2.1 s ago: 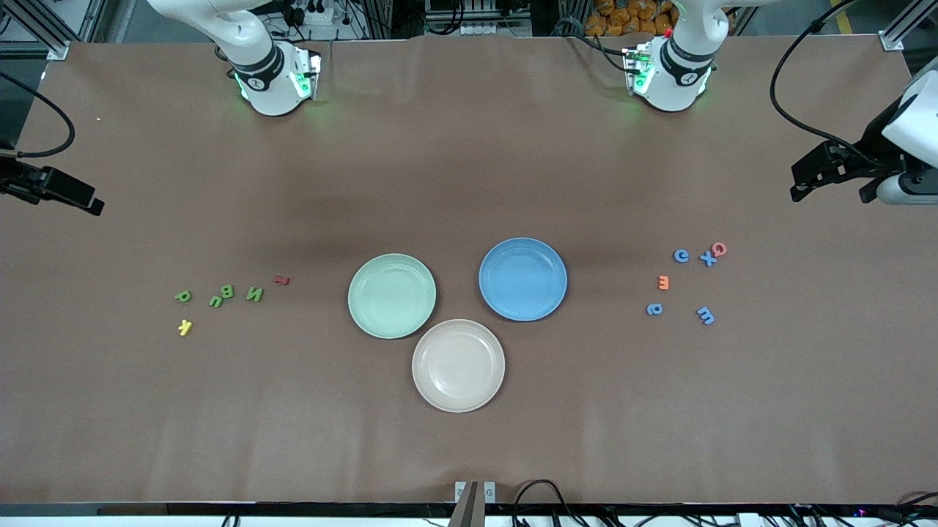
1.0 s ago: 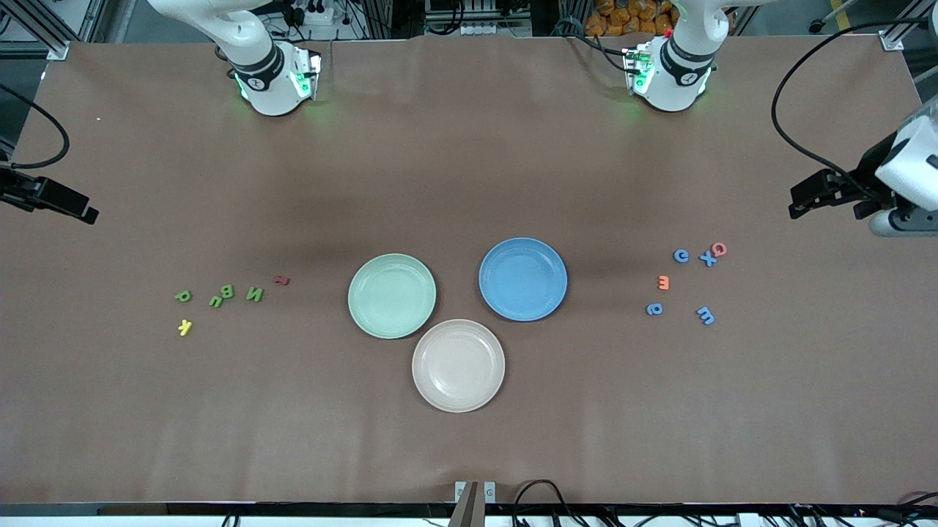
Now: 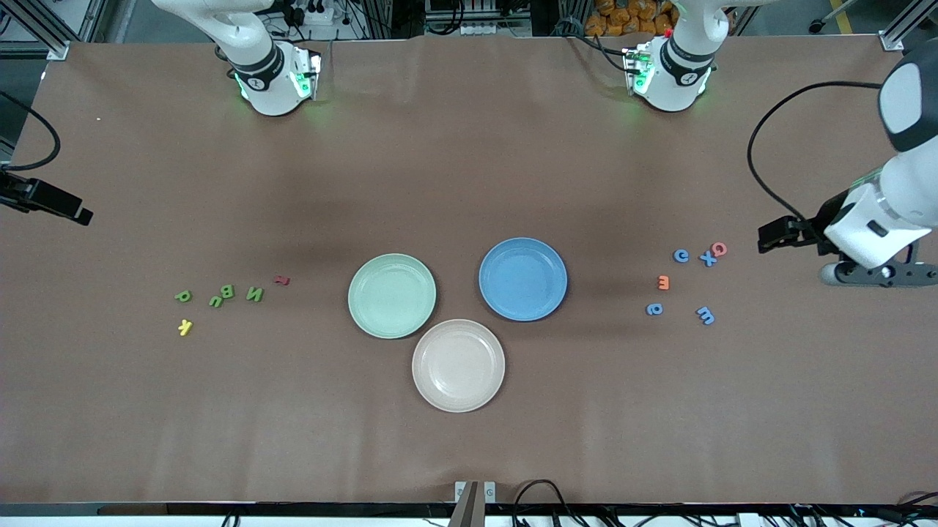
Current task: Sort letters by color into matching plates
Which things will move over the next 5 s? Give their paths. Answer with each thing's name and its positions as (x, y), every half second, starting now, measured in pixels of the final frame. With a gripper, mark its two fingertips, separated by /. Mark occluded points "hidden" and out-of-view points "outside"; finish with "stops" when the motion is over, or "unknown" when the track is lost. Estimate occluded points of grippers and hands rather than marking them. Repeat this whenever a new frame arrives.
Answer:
robot's left gripper: (763, 248)/(817, 249) (709, 275)/(760, 282) (707, 290)/(754, 285) (721, 312)/(765, 303) (717, 324)/(760, 315) (715, 335)/(756, 325) (702, 330)/(737, 314) (696, 328)/(729, 311) (696, 323)/(728, 306) (691, 326)/(721, 309) (703, 325)/(714, 318)
robot's right gripper: (35, 208)/(89, 220) (36, 208)/(90, 219) (31, 208)/(86, 219) (37, 209)/(91, 220) (82, 243)/(130, 254) (154, 267)/(195, 283) (198, 274)/(232, 290) (221, 285)/(252, 301) (232, 286)/(262, 301) (229, 286)/(263, 296) (235, 287)/(269, 297)

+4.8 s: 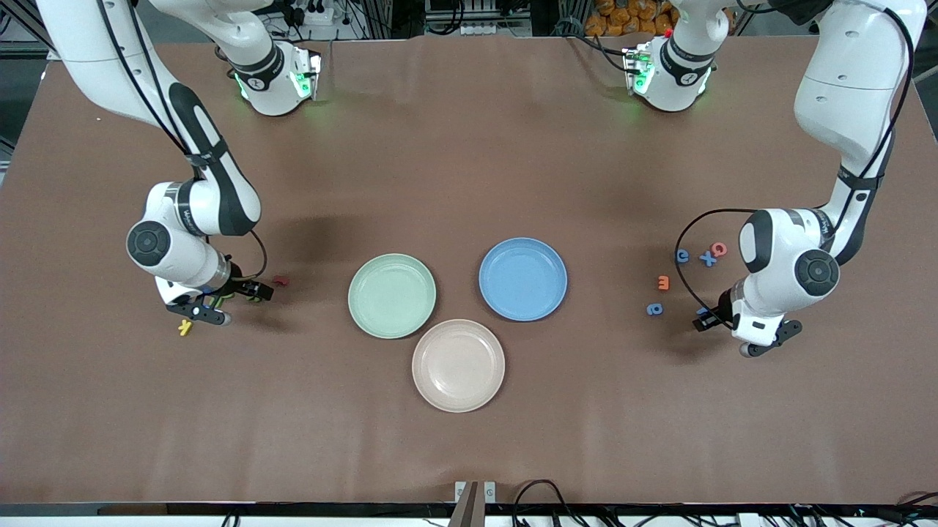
blue letter E: (705, 315) (706, 316) (691, 316) (635, 309) (565, 290) hidden hidden hidden (542, 274) stops
green letter N: (255, 294) (255, 294) (255, 294) (255, 294) hidden hidden hidden hidden (399, 296) stops
robot's left gripper: (697, 326)/(716, 315) (705, 325)/(713, 320) (701, 329)/(710, 324) (637, 320)/(647, 316) (568, 296)/(579, 293) (534, 279)/(545, 275) (530, 287)/(565, 278) (566, 305)/(605, 297) (616, 315)/(656, 311) (632, 310)/(671, 308) (636, 309)/(674, 307)
robot's right gripper: (233, 286)/(267, 296) (238, 288)/(270, 297) (247, 291)/(265, 296) (251, 293)/(263, 296) (241, 292)/(254, 296) (261, 305)/(275, 307) (310, 304)/(325, 303) (361, 296)/(375, 294) (380, 290)/(403, 287) (337, 294)/(379, 293) (266, 310)/(310, 315)

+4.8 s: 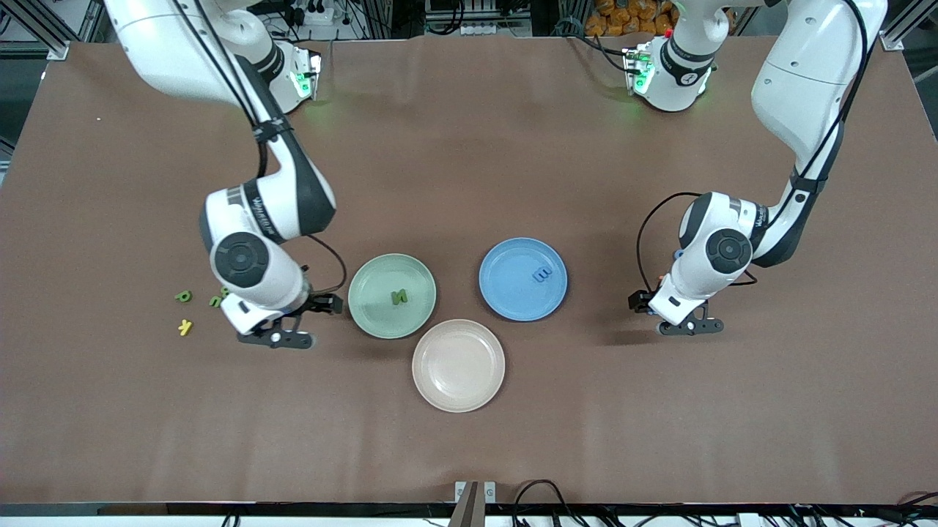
blue lowercase letter g: hidden hidden hidden hidden hidden hidden (545, 277) (532, 276) (520, 274) stops
robot's left gripper: (637, 310)/(674, 307) (635, 308)/(670, 306) (648, 312)/(663, 311) (640, 313)/(655, 312) (610, 303)/(625, 301) (575, 290)/(589, 287) (542, 276)/(556, 273) (521, 262)/(536, 258) (513, 264)/(541, 258) (525, 270)/(563, 262) (564, 283)/(603, 278)
robot's right gripper: (287, 305)/(330, 309) (207, 309)/(254, 311) (142, 299)/(189, 300) (161, 305)/(202, 311) (169, 296)/(206, 304) (150, 286)/(184, 298) (143, 281)/(172, 299) (152, 284)/(171, 310) (163, 283)/(178, 312) (171, 283)/(185, 312) (175, 285)/(187, 310)

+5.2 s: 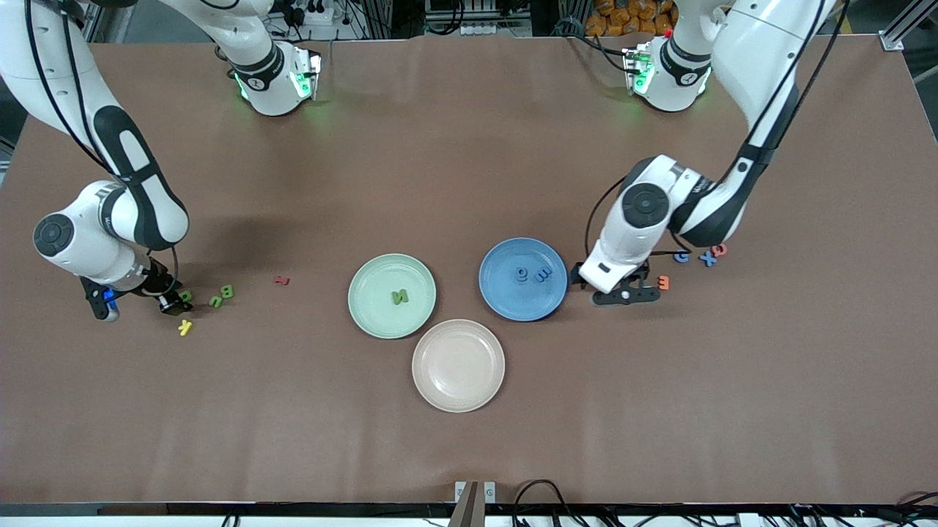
green letter P: (183, 296) (183, 296) (183, 296) (183, 296) (183, 296) hidden hidden hidden hidden hidden (201, 316)
robot's left gripper: (583, 285)/(622, 282) (635, 273)/(675, 275) (651, 266)/(689, 272) (657, 260)/(694, 267) (651, 257)/(687, 264) (655, 255)/(691, 262) (656, 253)/(691, 260) (660, 255)/(693, 260) (677, 259)/(690, 261) (677, 260)/(691, 262) (659, 270)/(673, 271)
robot's right gripper: (178, 287)/(188, 307) (179, 289)/(186, 305) (180, 292)/(186, 305) (182, 294)/(187, 304) (192, 295)/(200, 303) (195, 296)/(203, 303) (195, 297)/(202, 303) (195, 297)/(202, 303) (195, 297)/(202, 303) (192, 300)/(200, 306) (199, 306)/(208, 311)

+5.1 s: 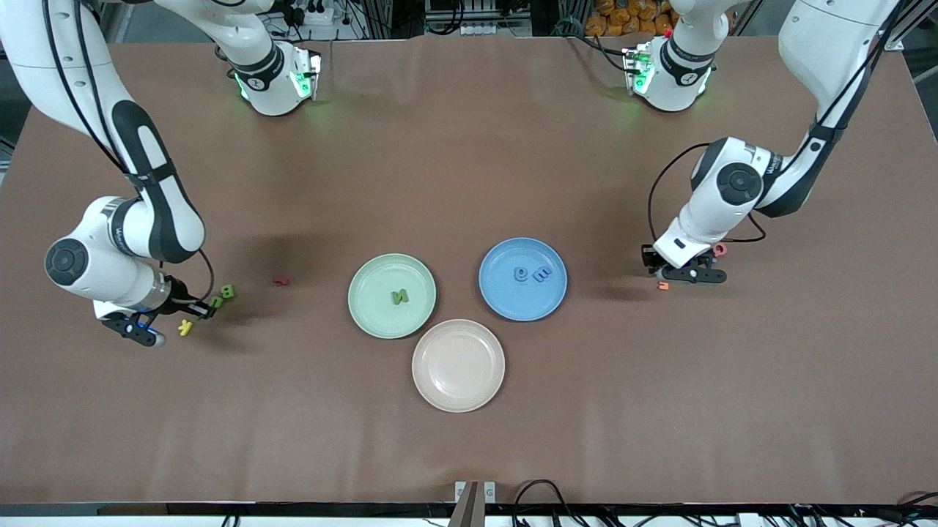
green letter P: (201, 316) (244, 320) (317, 306) (376, 285) (394, 278) hidden (394, 278) stops
robot's left gripper: (651, 271)/(665, 272) (612, 269)/(627, 268) (568, 262)/(582, 259) (519, 252)/(533, 248) (515, 265)/(539, 257) (546, 278)/(584, 270) (578, 284)/(617, 280) (610, 283)/(650, 286) (649, 276)/(687, 287) (660, 268)/(698, 282) (674, 264)/(711, 280)
robot's right gripper: (203, 308)/(212, 312) (243, 313)/(253, 316) (312, 299)/(324, 301) (370, 278)/(381, 280) (374, 275)/(396, 277) (320, 295)/(362, 296) (254, 314)/(297, 314) (203, 326)/(244, 330) (185, 314)/(222, 322) (183, 305)/(219, 313) (187, 297)/(221, 308)

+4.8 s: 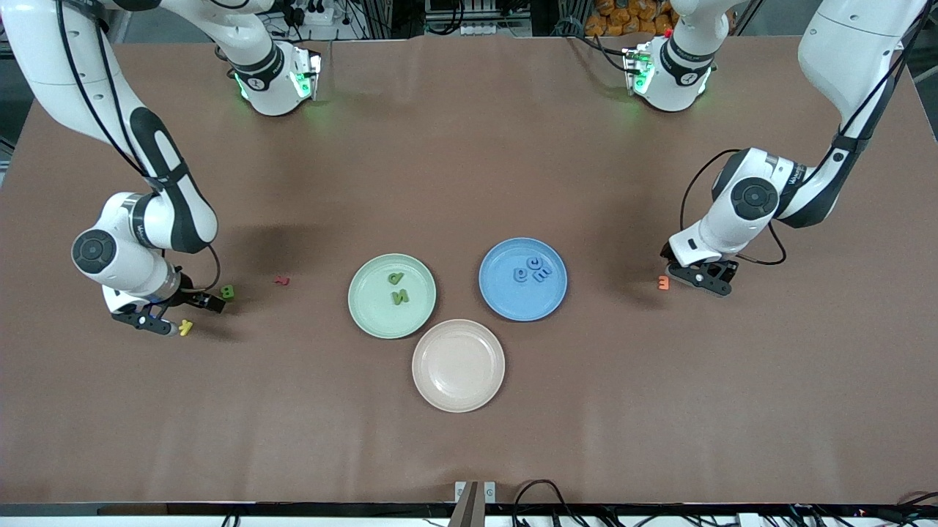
small green letter u: hidden hidden (215, 302) (215, 302) (215, 302) (215, 302) (215, 302) (215, 302) hidden (224, 312) (254, 315)
robot's left gripper: (670, 265)/(707, 280) (681, 261)/(717, 277) (684, 256)/(718, 275) (693, 253)/(725, 276) (702, 249)/(733, 273) (702, 249)/(732, 273) (701, 251)/(732, 275) (693, 253)/(724, 277) (695, 256)/(723, 278) (710, 270)/(716, 274) (709, 270)/(715, 274)
robot's right gripper: (185, 298)/(219, 309) (190, 296)/(223, 307) (194, 291)/(227, 303) (196, 291)/(227, 302) (203, 295)/(221, 302) (205, 296)/(220, 302) (208, 298)/(218, 302) (208, 298)/(217, 301) (209, 301)/(219, 304) (215, 312)/(225, 312) (255, 315)/(266, 313)

